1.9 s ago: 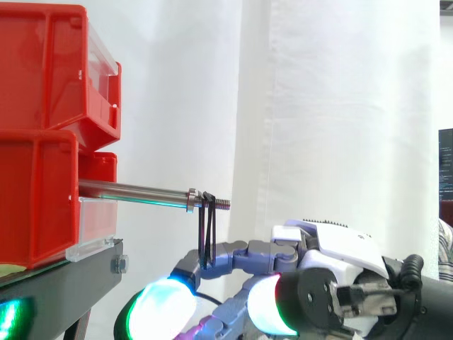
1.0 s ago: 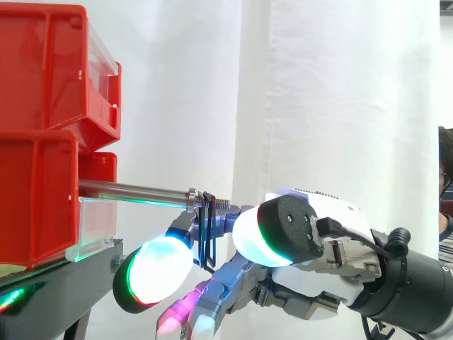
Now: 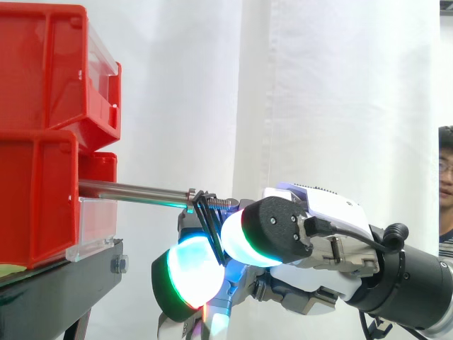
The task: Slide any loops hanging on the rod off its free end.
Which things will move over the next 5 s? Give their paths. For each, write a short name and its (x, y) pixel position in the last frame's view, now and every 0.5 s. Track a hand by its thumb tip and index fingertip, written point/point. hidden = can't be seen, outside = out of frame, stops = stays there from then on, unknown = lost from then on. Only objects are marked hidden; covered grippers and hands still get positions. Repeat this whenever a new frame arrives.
black square loop: (208, 229) (210, 230) (215, 236) (234, 263) (253, 290) (268, 285) (278, 230) (284, 195) (282, 188) (283, 186) (299, 200)
black round loop: (213, 229) (215, 230) (220, 235) (239, 262) (258, 288) (273, 282) (283, 229) (288, 194) (287, 188) (286, 182) (292, 176)
black angular loop: (217, 227) (220, 227) (224, 232) (243, 257) (261, 282) (276, 277) (286, 224) (292, 190) (290, 185) (290, 180) (296, 178)
steel rod with threaded tip: (151, 196) (151, 196) (152, 197) (155, 203) (159, 209) stops
robot hand with glowing fingertips: (229, 241)/(211, 267) (222, 249)/(216, 270) (226, 255)/(221, 274) (248, 275)/(242, 293) (269, 296)/(262, 312) (288, 288)/(278, 302) (303, 239)/(287, 249) (311, 207)/(291, 215) (308, 202)/(289, 209) (308, 200)/(287, 204) (313, 210)/(288, 206)

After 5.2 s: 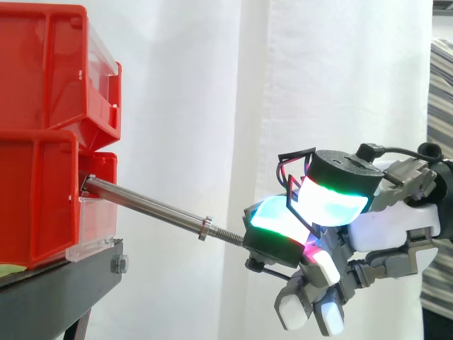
black square loop: (305, 206) (303, 195) (302, 197) hidden hidden hidden hidden hidden hidden hidden hidden
robot hand with glowing fingertips: (316, 215)/(288, 206) (313, 212)/(289, 206) (312, 211)/(289, 207) (300, 189)/(286, 208) (306, 194)/(285, 211) (370, 197)/(350, 219) (447, 198)/(432, 229) (446, 191)/(425, 223) (443, 188)/(415, 223) (443, 188)/(405, 227) (443, 188)/(405, 227)

